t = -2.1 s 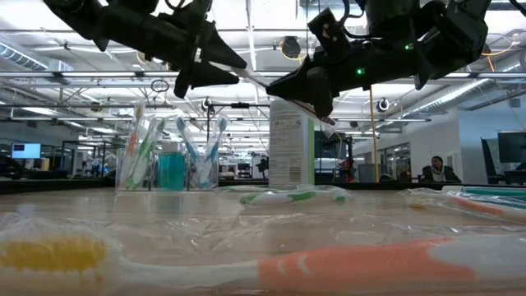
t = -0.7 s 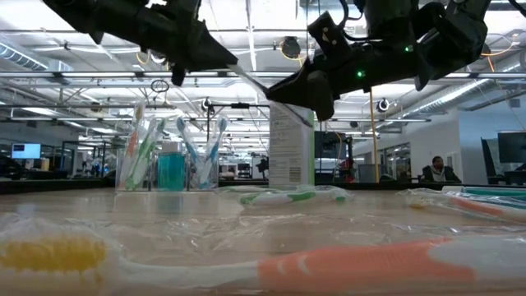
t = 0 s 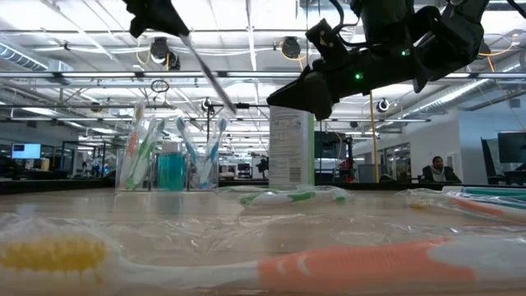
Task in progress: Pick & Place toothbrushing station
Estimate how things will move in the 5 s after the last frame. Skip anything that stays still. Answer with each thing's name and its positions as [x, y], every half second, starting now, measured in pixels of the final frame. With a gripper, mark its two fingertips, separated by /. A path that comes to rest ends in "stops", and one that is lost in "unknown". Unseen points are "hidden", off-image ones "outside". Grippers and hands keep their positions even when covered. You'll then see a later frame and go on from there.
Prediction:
wrapped grey and white toothbrush: [209, 74] [200, 130] [204, 140] [206, 147] stops
clear toothbrush holder: [167, 170] [168, 170] [176, 171] [181, 171] stops
robot's left gripper: [187, 38]/[188, 37] [190, 87]/[191, 86] [198, 112]/[199, 112] [194, 105]/[198, 107] [201, 96]/[206, 98] [218, 80]/[221, 78] [222, 72]/[225, 67] [222, 60]/[223, 53] [219, 52]/[218, 44] [219, 53]/[218, 44] [216, 56]/[215, 48]
robot's right gripper: [269, 101]/[272, 98] [269, 102]/[272, 99] [269, 102]/[272, 99] [269, 102]/[272, 99] [269, 102]/[272, 99] [274, 120]/[277, 115] [279, 130]/[282, 126] [276, 109]/[275, 108] [278, 96]/[273, 100] [278, 57]/[267, 66] [305, 93]/[301, 101]

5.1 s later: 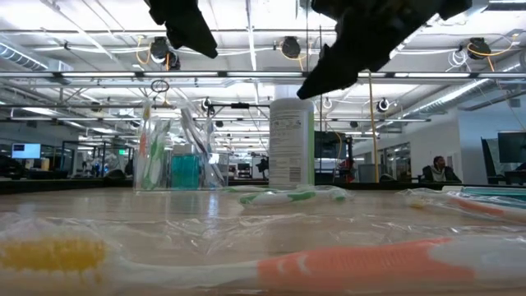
wrapped purple and white toothbrush: hidden hidden hidden hidden hidden hidden [474, 121] [396, 69] [318, 18] [300, 19] [283, 21]
robot's left gripper: [216, 56]/[215, 48] [216, 56]/[215, 48] [216, 56]/[215, 48] [216, 56]/[215, 49] [217, 57]/[215, 50] [217, 57]/[216, 50] [221, 53]/[220, 46] [222, 52]/[219, 46] [209, 13]/[205, 5] [228, 16]/[225, 9] [253, 25]/[252, 16]
robot's right gripper: [309, 87]/[303, 96] [421, 64]/[386, 87] outside outside outside outside [515, 97]/[509, 96] outside outside outside outside

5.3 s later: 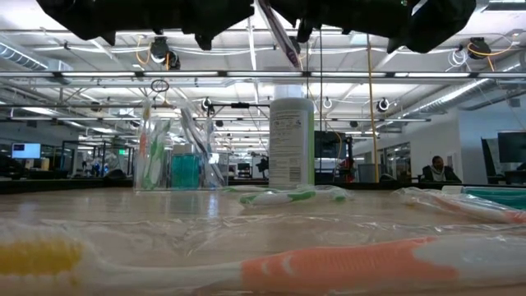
wrapped purple and white toothbrush: [272, 21] [252, 23] [245, 27] [226, 44] [182, 65] [148, 87] [150, 110] [152, 132] [154, 142] stops
robot's left gripper: [253, 11]/[252, 1] [255, 14]/[253, 3] [254, 14]/[254, 13] [238, 36]/[238, 35] [183, 55]/[183, 54] [158, 82]/[159, 81] [156, 108]/[157, 108] [159, 135]/[160, 135] [155, 148]/[160, 147] [153, 144]/[160, 143] [149, 123]/[156, 118]
robot's right gripper: outside outside outside [240, 37]/[243, 40] [262, 43]/[264, 46] stops

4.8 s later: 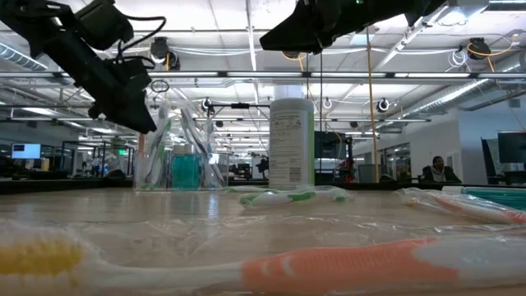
wrapped orange and white toothbrush: [465, 207] [465, 207] [465, 207] [465, 207] [465, 207] [463, 207] [464, 207] [450, 206] [437, 202] [373, 157] [299, 121]
robot's left gripper: [148, 132]/[156, 130] [152, 110]/[156, 101] [153, 109]/[157, 99] [162, 95]/[166, 85] [164, 91]/[168, 81] stops
robot's right gripper: [262, 42]/[264, 46] [265, 50]/[267, 54] [286, 93]/[286, 94] [333, 109]/[333, 115] [389, 123]/[389, 131] [428, 177]/[435, 183] [415, 192]/[423, 198] [400, 209]/[406, 214] [375, 197]/[375, 197] [325, 113]/[325, 113] [274, 49]/[274, 49]

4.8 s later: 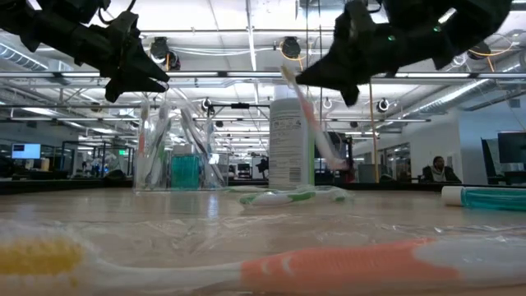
wrapped orange and white toothbrush: [313, 121] [277, 122] [240, 124] [211, 127] [211, 136] [210, 144] stops
robot's left gripper: [165, 90]/[169, 80] [165, 90]/[169, 80] [165, 90]/[169, 79] [165, 90]/[169, 79] [165, 90]/[169, 80] [165, 90]/[169, 80] [165, 90]/[169, 80] [172, 72]/[171, 62] [195, 70]/[193, 63] [230, 101]/[232, 97] [271, 135]/[276, 135]
robot's right gripper: [296, 78]/[296, 78] [237, 31]/[237, 31] [216, 62]/[216, 62] [218, 97]/[218, 97] [217, 117]/[217, 117] [220, 131]/[220, 131] [219, 123]/[224, 125] [252, 118]/[257, 120] [291, 98]/[293, 102] [358, 131]/[360, 136] [363, 121]/[365, 128]

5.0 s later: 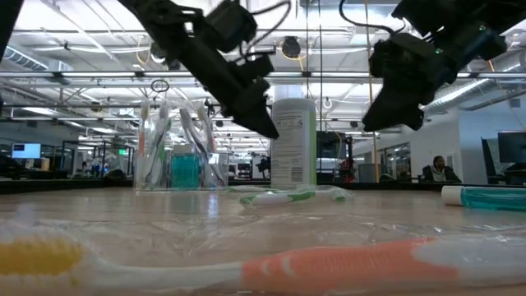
wrapped mint green toothbrush: [258, 190] [258, 190] [258, 190] [255, 190] [251, 178] [228, 139] [202, 94] [178, 83] [164, 113] [159, 127] [156, 135]
robot's left gripper: [271, 135]/[276, 135] [281, 168]/[287, 171] [278, 181]/[284, 183] [272, 190]/[278, 192] [271, 181]/[272, 181] [244, 86]/[244, 86] [206, 39]/[206, 39] [190, 70]/[190, 70] [165, 90]/[165, 90] [159, 108]/[160, 108] [156, 123]/[156, 123]
robot's right gripper: [363, 121]/[365, 128] [363, 121]/[365, 128] [363, 120]/[365, 127] [363, 120]/[365, 127] [363, 120]/[365, 127] [363, 121]/[365, 127] [363, 121]/[365, 127] [363, 121]/[365, 127] [363, 120]/[365, 127] [346, 97]/[345, 103] [322, 52]/[322, 58]

